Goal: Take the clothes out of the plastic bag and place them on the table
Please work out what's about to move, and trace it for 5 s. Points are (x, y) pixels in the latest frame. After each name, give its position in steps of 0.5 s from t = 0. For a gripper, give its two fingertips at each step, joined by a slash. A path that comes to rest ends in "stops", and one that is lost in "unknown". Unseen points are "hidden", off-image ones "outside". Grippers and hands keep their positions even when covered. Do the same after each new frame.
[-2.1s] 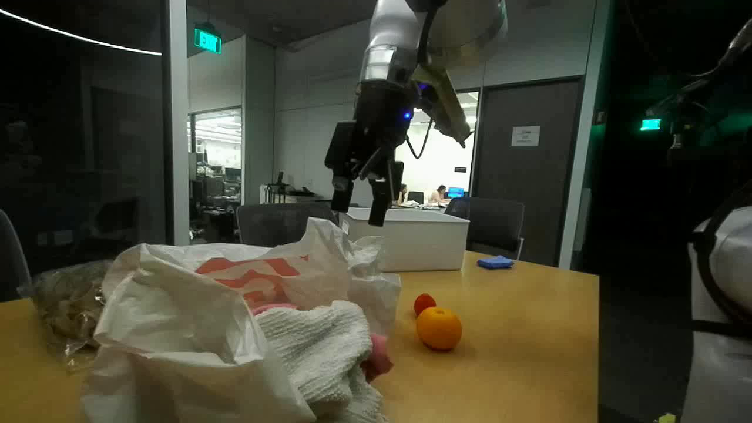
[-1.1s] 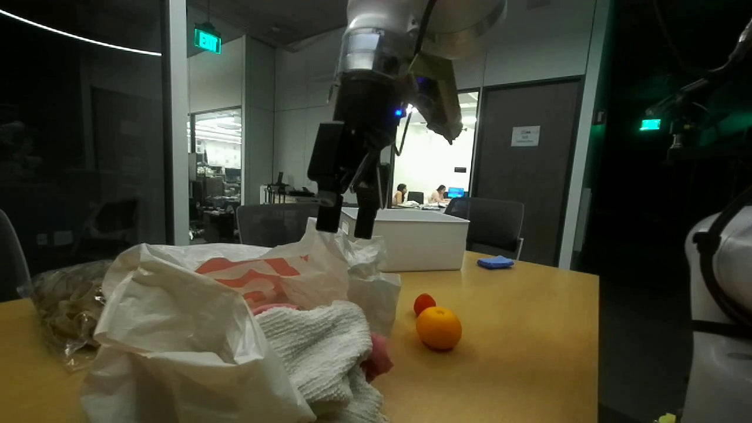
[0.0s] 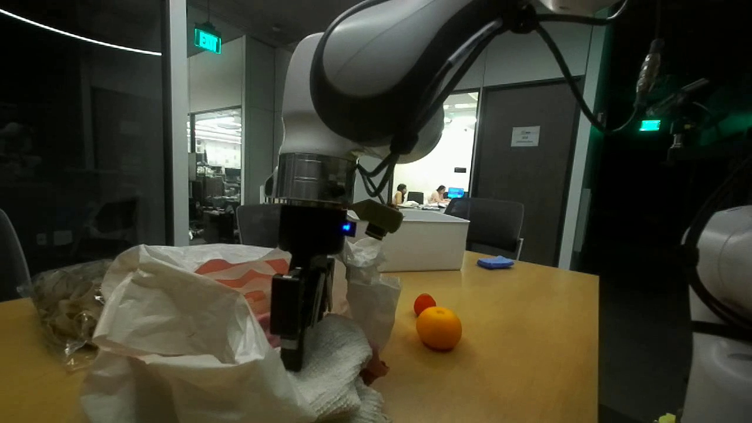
white knitted towel: (317, 374) (307, 370) (296, 343) (297, 272) (349, 200) (411, 184) (439, 200) (463, 219) (452, 271) (450, 289) (449, 290)
dark pink cloth: (320, 350) (309, 350) (298, 322) (317, 251) (380, 181) (430, 168) (459, 191) (485, 217) (477, 268) (483, 290) (485, 293)
gripper: (312, 341)/(293, 367) (296, 350)/(289, 358) (287, 312)/(283, 315) (323, 235)/(319, 235) (371, 161)/(367, 158) (431, 146)/(427, 142) (480, 138)/(475, 134) (473, 190)/(468, 188) (454, 256)/(449, 256) (449, 232)/(429, 234) (422, 168)/(387, 164)

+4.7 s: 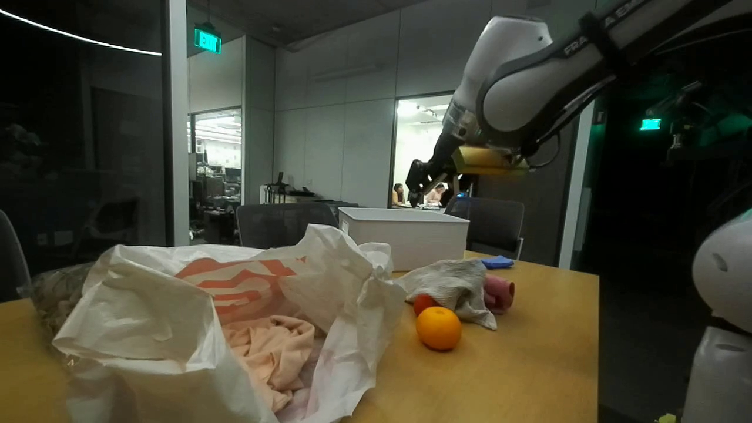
peach garment: (259, 363) (259, 363) (261, 364) (263, 365) (265, 366) (263, 370) (261, 372) (259, 369) (294, 349) (307, 303) (336, 243)
gripper: (442, 207)/(415, 208) (409, 160)/(373, 152) (359, 215)/(322, 219) (302, 277)/(270, 299) (280, 330)/(250, 355) (278, 349)/(256, 374) (269, 352)/(262, 360) (272, 342)/(268, 345) (320, 296)/(317, 294) (339, 219)/(338, 214) (376, 145)/(376, 139)

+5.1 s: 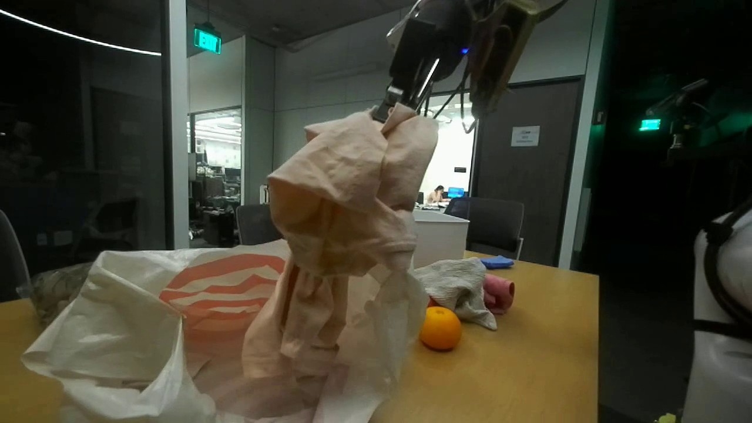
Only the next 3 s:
peach garment: (341, 235) (399, 185) (416, 168) (430, 153) (432, 160) (423, 180) (422, 216)
white plastic bag with red logo: (224, 333) (229, 334) (241, 333) (254, 332) (276, 332) (284, 332) (282, 331)
gripper: (383, 138)/(383, 131) (446, 91)/(449, 82) (494, 74)/(497, 64) (478, 81)/(478, 74) (474, 92)/(472, 88) (441, 128)/(437, 126) (442, 176)/(438, 177)

